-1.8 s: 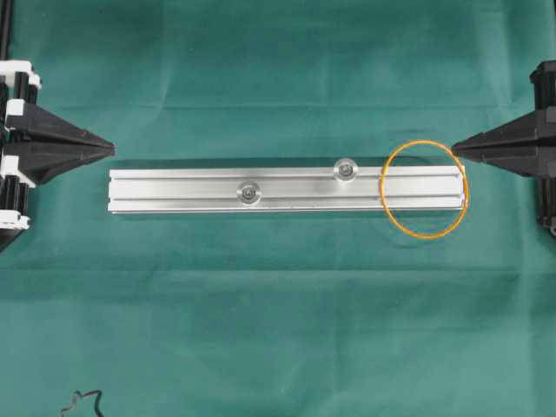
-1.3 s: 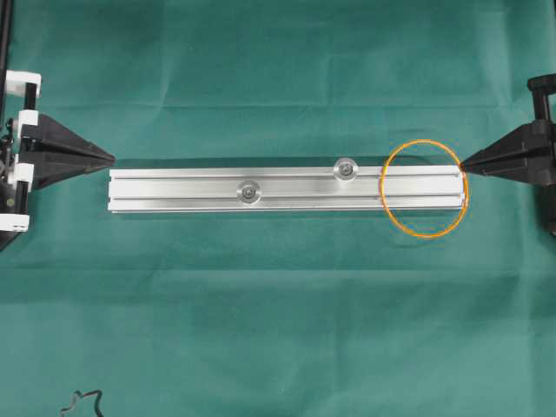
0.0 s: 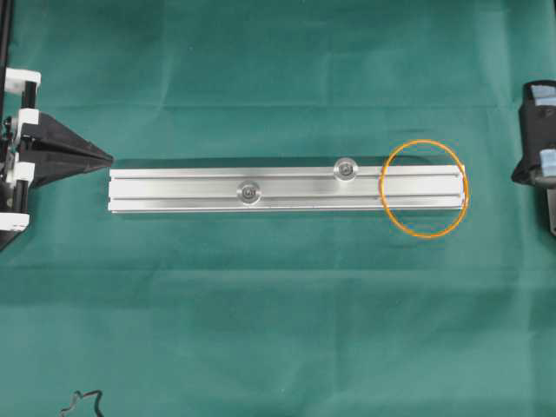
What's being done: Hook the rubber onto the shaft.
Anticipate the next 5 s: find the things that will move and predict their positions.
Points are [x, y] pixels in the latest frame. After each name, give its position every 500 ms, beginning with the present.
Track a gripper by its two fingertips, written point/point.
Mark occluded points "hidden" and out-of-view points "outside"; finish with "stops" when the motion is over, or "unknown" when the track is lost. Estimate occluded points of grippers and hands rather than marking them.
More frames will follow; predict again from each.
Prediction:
robot's right gripper: [520, 182]/[520, 180] [530, 183]/[530, 181] [531, 182]/[531, 180] [529, 207]/[532, 143] [529, 202]/[532, 138] [517, 201]/[520, 137] [469, 203]/[473, 139] [449, 204]/[452, 140] [449, 206]/[452, 141] [438, 217]/[441, 155] [431, 243]/[432, 184]

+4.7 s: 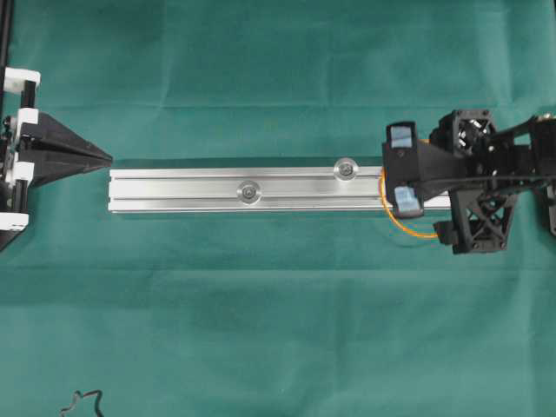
orange rubber ring: [424, 189] [424, 189] [424, 189] [424, 189] [423, 187] [421, 186] [421, 186] [421, 183] [419, 176] [417, 170] [408, 170]
robot's right gripper: [434, 230]/[436, 169] [429, 252]/[429, 194] [421, 267]/[419, 211] [424, 268]/[424, 214] [423, 266]/[423, 216] [422, 239]/[422, 236] [422, 240]/[422, 236] [425, 237]/[425, 233] [431, 227]/[430, 223] [442, 212]/[442, 208] [433, 213]/[433, 209]

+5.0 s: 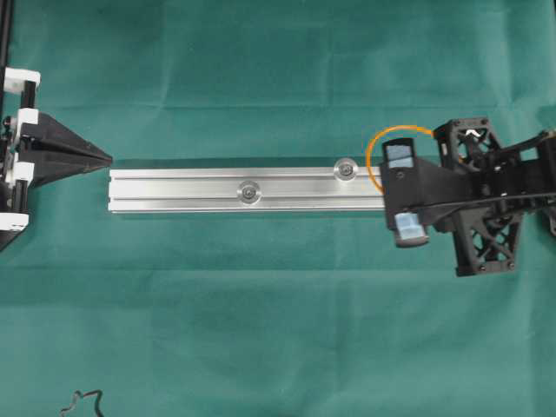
orange rubber ring: [411, 169] [364, 175] [349, 178] [348, 178] [349, 179] [349, 184] [350, 188] [350, 188] [350, 194] [350, 201] [352, 207]
robot's right gripper: [435, 213]/[435, 209] [384, 215]/[384, 211] [366, 216]/[366, 213] [365, 216]/[365, 212] [365, 217]/[365, 213] [364, 222]/[363, 218] [364, 223]/[364, 219] [364, 222]/[364, 219] [365, 226]/[365, 222] [366, 235]/[366, 232] [366, 245]/[366, 241]

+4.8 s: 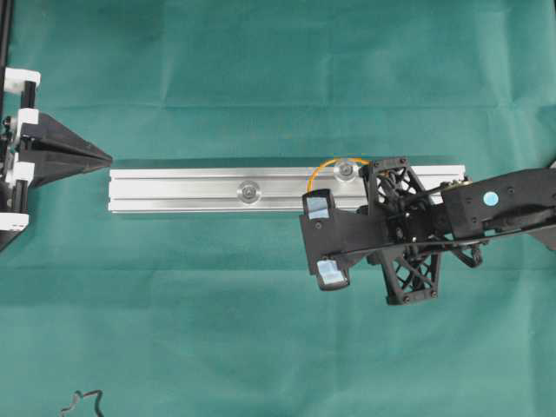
orange rubber ring: [351, 206] [353, 209] [355, 212] [356, 213] [358, 214] [359, 214] [359, 214] [348, 213] [329, 205] [318, 197] [312, 192]
robot's right gripper: [366, 241]/[366, 237] [368, 253]/[367, 249] [372, 266]/[371, 262] [371, 268]/[371, 265] [371, 271]/[372, 267] [373, 275]/[375, 273] [369, 282]/[372, 280] [342, 278]/[345, 276] [305, 253]/[308, 251] [284, 239]/[287, 238] [272, 227]/[275, 226]

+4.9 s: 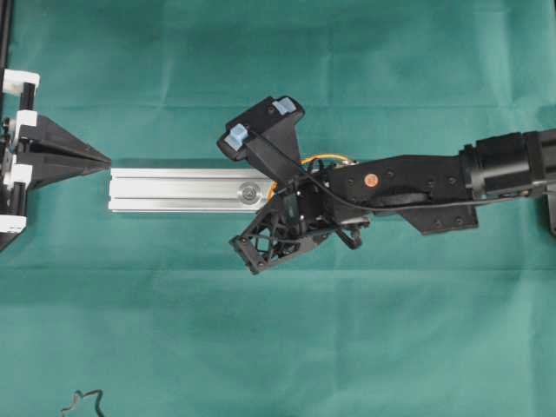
orange rubber ring: [313, 193] [309, 191] [306, 189] [304, 187] [300, 184] [297, 182] stops
robot's right gripper: [274, 230]/[277, 228] [259, 221]/[262, 220] [254, 217]/[257, 216] [253, 213]/[256, 211] [245, 206]/[248, 204] [236, 204]/[239, 202] [228, 203]/[231, 202] [227, 203]/[230, 202] [229, 205]/[232, 204] [227, 207]/[230, 206] [230, 213]/[233, 212]

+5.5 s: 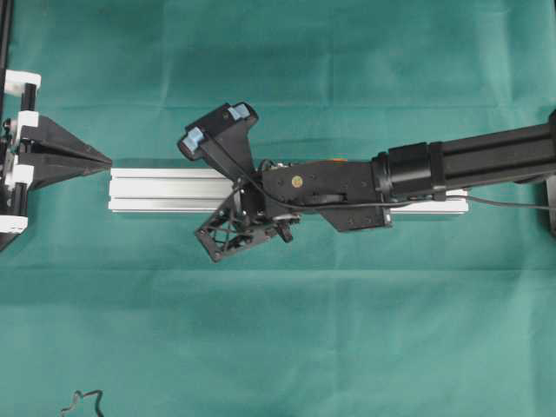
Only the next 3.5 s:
robot's right gripper: [245, 223]/[248, 222] [274, 216]/[277, 215] [275, 216]/[278, 215] [274, 217]/[279, 214] [252, 227]/[299, 203] [254, 223]/[302, 199] [276, 207]/[328, 180] [290, 203]/[342, 173]

